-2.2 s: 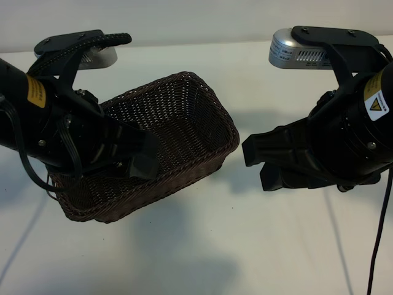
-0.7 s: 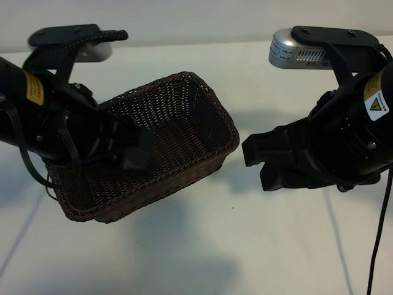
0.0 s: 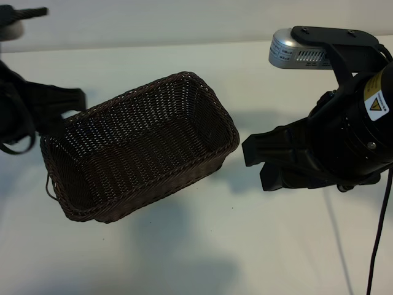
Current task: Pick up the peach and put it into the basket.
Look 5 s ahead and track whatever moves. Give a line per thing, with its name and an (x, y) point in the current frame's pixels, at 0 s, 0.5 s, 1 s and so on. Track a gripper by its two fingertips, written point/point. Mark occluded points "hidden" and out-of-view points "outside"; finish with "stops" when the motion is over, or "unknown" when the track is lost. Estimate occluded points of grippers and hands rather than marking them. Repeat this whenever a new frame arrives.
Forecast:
dark brown wicker basket: (141, 147) (141, 147) (141, 147) (141, 147) (141, 147) (145, 146) (154, 144) (164, 143) (174, 142) (185, 133) (195, 126)
robot's left gripper: (18, 130)/(58, 124) (29, 165)/(63, 155) (29, 183)/(61, 171) (49, 186)/(78, 174) (63, 190)/(91, 180) (75, 185)/(83, 182) (82, 185)/(90, 182) (87, 173)/(93, 171) (98, 166)/(104, 164) (106, 132)/(112, 130) (124, 136)/(129, 135)

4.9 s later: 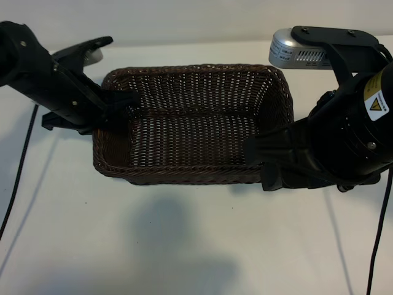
dark brown wicker basket: (193, 124) (198, 134) (202, 138) stops
robot's left gripper: (121, 132)/(126, 131) (130, 145)/(135, 144) (132, 147)/(141, 145) (117, 132)/(144, 125) (92, 123)/(123, 116) (65, 142)/(99, 133) (52, 148)/(86, 139) (32, 136)/(69, 128) (43, 133)/(78, 123) (90, 139)/(123, 128) (119, 143)/(152, 132)

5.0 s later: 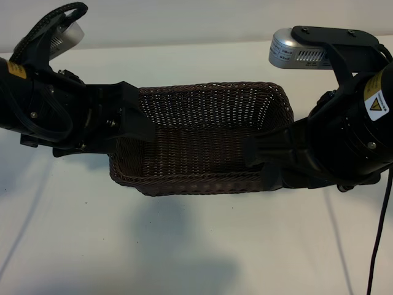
robot's left gripper: (119, 143)/(152, 132) (134, 160)/(168, 152) (125, 167)/(160, 159) (128, 157)/(162, 147) (135, 171)/(168, 160) (129, 167)/(162, 156) (121, 169)/(155, 160) (122, 167)/(156, 158) (130, 156)/(162, 141) (131, 158)/(163, 143) (130, 163)/(161, 148)
robot's right gripper: (268, 181)/(307, 180) (268, 181)/(307, 180) (268, 181)/(307, 180) (268, 181)/(307, 180) (268, 181)/(307, 180) (268, 181)/(307, 180) (268, 181)/(307, 180) (268, 181)/(307, 180) (268, 181)/(307, 180) (268, 181)/(307, 180) (259, 172)/(298, 171)

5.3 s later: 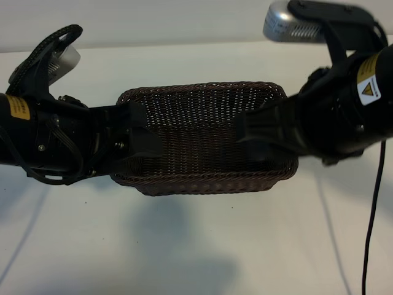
pink peach: hidden (335, 122) (335, 122) (335, 122) (335, 122) (337, 119) (340, 115) (343, 111) (361, 93) (347, 92) (286, 114)
robot's right gripper: (255, 147)/(293, 146) (307, 111)/(344, 99) (327, 75)/(364, 64) (343, 62)/(378, 58) (332, 100)/(361, 96) (331, 113)/(357, 111) (329, 125)/(341, 125) (345, 110)/(347, 110) (370, 87)/(372, 87) (360, 85)/(362, 85) (288, 102)/(290, 102)

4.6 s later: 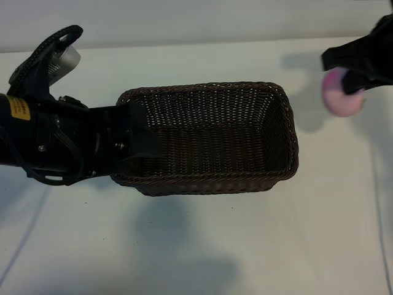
pink peach: (343, 92) (264, 123) (237, 141) (234, 148) (232, 152) (233, 156) stops
robot's right gripper: (345, 89)/(347, 88) (266, 113)/(268, 113) (237, 134)/(238, 134) (232, 144)/(234, 144) (225, 149)/(243, 144) (225, 142)/(252, 135) (243, 140)/(273, 132) (245, 151)/(277, 141) (240, 163)/(274, 153) (244, 166)/(280, 158) (241, 164)/(278, 160)

